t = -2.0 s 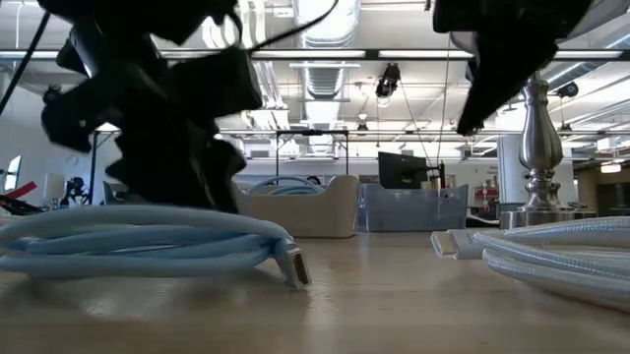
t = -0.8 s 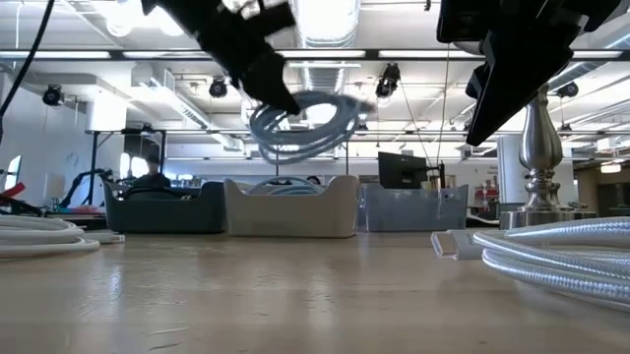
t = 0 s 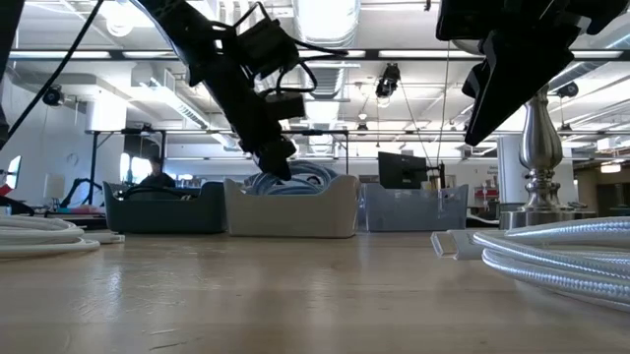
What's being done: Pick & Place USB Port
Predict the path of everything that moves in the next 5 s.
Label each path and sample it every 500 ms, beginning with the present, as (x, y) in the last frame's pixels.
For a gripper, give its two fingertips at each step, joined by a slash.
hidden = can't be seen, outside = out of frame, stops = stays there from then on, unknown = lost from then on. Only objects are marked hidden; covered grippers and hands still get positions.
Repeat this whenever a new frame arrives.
light blue coiled cable: hidden hidden hidden hidden hidden hidden hidden hidden hidden (559, 169) (469, 157)
white braided coiled cable: (596, 261) (596, 261) (596, 261) (596, 261) (596, 261) (596, 261) (594, 261) (589, 261) (573, 261) (512, 264) (512, 264)
robot's left gripper: (282, 170)/(286, 175) (282, 147)/(291, 156) (287, 129)/(297, 136) (289, 128)/(299, 134) (289, 130)/(299, 136) (289, 130)/(298, 137) (290, 131)/(299, 137) (290, 132)/(299, 137) (316, 129)/(325, 119) (352, 80)/(360, 56) (377, 109)/(390, 84)
robot's right gripper: (476, 136)/(470, 143) (520, 158)/(513, 163) outside outside outside outside outside outside outside (529, 161)/(526, 159) (437, 128)/(439, 126)

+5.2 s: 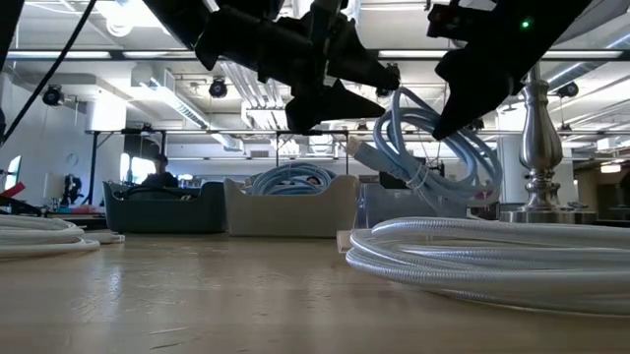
light blue coiled cable: (433, 152) (427, 151) (418, 151) (404, 155) (399, 160) (364, 146) (312, 85) (300, 156) (293, 176) stops
robot's left gripper: (381, 114)/(394, 90) (382, 98)/(396, 77) (379, 104)/(394, 83) (382, 140)/(398, 122) (380, 133)/(387, 126) (353, 112)/(357, 108) (296, 49)/(299, 46) (288, 127)/(290, 124) (275, 156)/(281, 155) (280, 120)/(288, 117) (275, 119)/(282, 115)
robot's right gripper: (436, 134)/(439, 132) (435, 135)/(438, 133) (429, 132)/(432, 130) (412, 121)/(415, 120) (415, 129)/(420, 127) (414, 117)/(419, 117) (417, 105)/(423, 105) (417, 105)/(423, 106) (415, 108)/(421, 110) (434, 149)/(433, 155) (488, 262)/(482, 259)

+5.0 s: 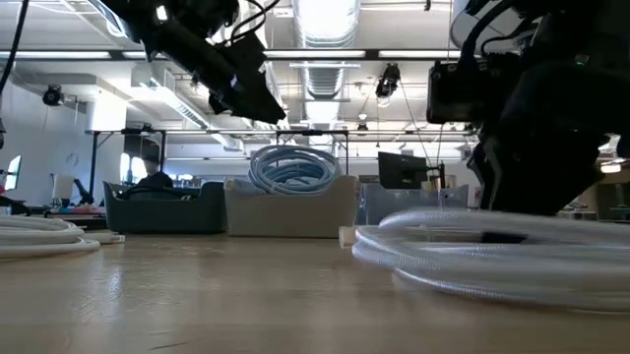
light blue coiled cable: (293, 176) (293, 176) (293, 176) (293, 176) (293, 176) (293, 176) (294, 173) (294, 160) (295, 155) stops
white braided coiled cable: (515, 260) (510, 260) (414, 197) (382, 127) (370, 132) (369, 133) (366, 134) (359, 124) (358, 115) stops
robot's left gripper: (275, 119)/(282, 115) (275, 120)/(282, 116) (272, 125)/(279, 121) (273, 124)/(280, 119) (274, 124)/(281, 119) (276, 123)/(282, 117) (279, 120)/(285, 113) (310, 91)/(314, 76) (320, 80)/(323, 67) (323, 69)/(326, 58) (330, 79)/(333, 65)
robot's right gripper: (488, 262)/(482, 259) (468, 259)/(467, 257) (393, 181)/(394, 180) (406, 98)/(408, 98) (397, 112)/(399, 112) (399, 114)/(400, 113) (396, 117)/(398, 116) (390, 101)/(392, 101) (388, 89)/(390, 89) (389, 85)/(391, 85) (387, 83)/(389, 83)

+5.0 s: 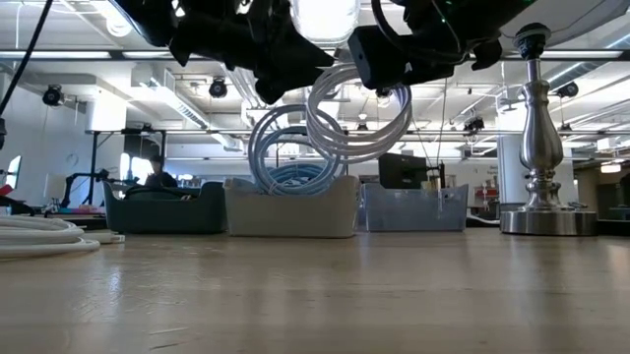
light blue coiled cable: (296, 152) (296, 152) (296, 151) (296, 150) (296, 149) (297, 158) (297, 172) stops
white braided coiled cable: (358, 112) (355, 112) (353, 111) (352, 111) (359, 91) (379, 109) (407, 160) (401, 194) (395, 200) stops
robot's left gripper: (330, 79)/(333, 65) (333, 68)/(336, 55) (326, 89)/(329, 76) (327, 85)/(327, 83) (331, 75)/(331, 72) (336, 71)/(338, 70) (383, 133)/(386, 133) (379, 166)/(384, 166) (362, 164)/(372, 166) (326, 129)/(335, 129) (239, 108)/(237, 107)
robot's right gripper: (387, 83)/(389, 83) (386, 84)/(388, 83) (385, 84)/(387, 83) (382, 86)/(390, 85) (382, 66)/(396, 64) (409, 43)/(420, 44) (421, 45)/(430, 47) (422, 50)/(431, 52) (424, 54)/(432, 56) (426, 58)/(433, 60) (427, 60)/(433, 61)

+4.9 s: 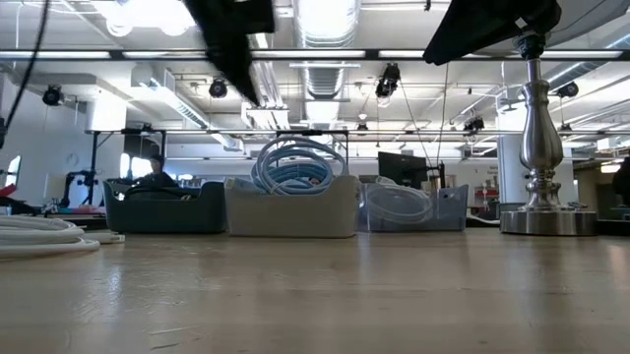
white smooth coiled cable: (30, 237) (30, 237) (30, 237) (49, 233) (158, 136) (253, 106) (321, 131) (389, 157) (412, 173) (412, 186) (412, 195)
robot's left gripper: (259, 104)/(260, 103) (109, 172)/(98, 168) (52, 233)/(37, 234) (62, 247)/(56, 250) (159, 186)/(158, 184) (318, 96)/(319, 98) (387, 130)/(391, 133) (381, 141)/(386, 144) (377, 153)/(383, 156) (380, 154)/(390, 160) (354, 94)/(365, 98)
robot's right gripper: (427, 60)/(434, 61) (426, 61)/(433, 62) (426, 61)/(432, 63) (426, 61)/(431, 63) (456, 93)/(459, 93) (528, 148)/(531, 149) (546, 167)/(548, 168) (559, 178)/(560, 181) (558, 179)/(560, 182) (557, 178)/(559, 181) (554, 140)/(554, 144)

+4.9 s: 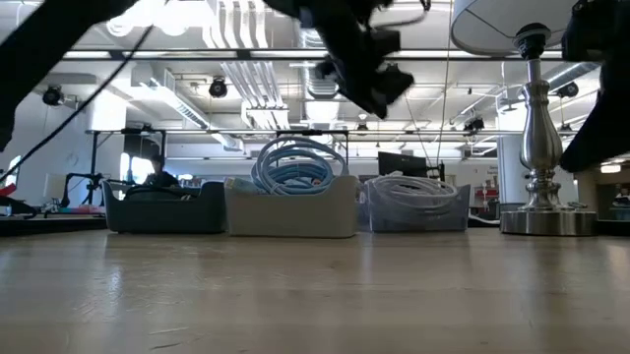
robot's left gripper: (368, 112)/(379, 117) (297, 73)/(303, 69) (202, 50)/(192, 36) (169, 57)/(160, 47) (156, 73)/(150, 68) (159, 97)/(157, 95) stops
robot's right gripper: (562, 166)/(563, 169) (537, 67)/(535, 72) outside (527, 28)/(522, 32) (525, 35)/(520, 38) (500, 67)/(497, 69) (511, 75)/(508, 76) (582, 51)/(574, 54) (590, 46)/(582, 49) stops

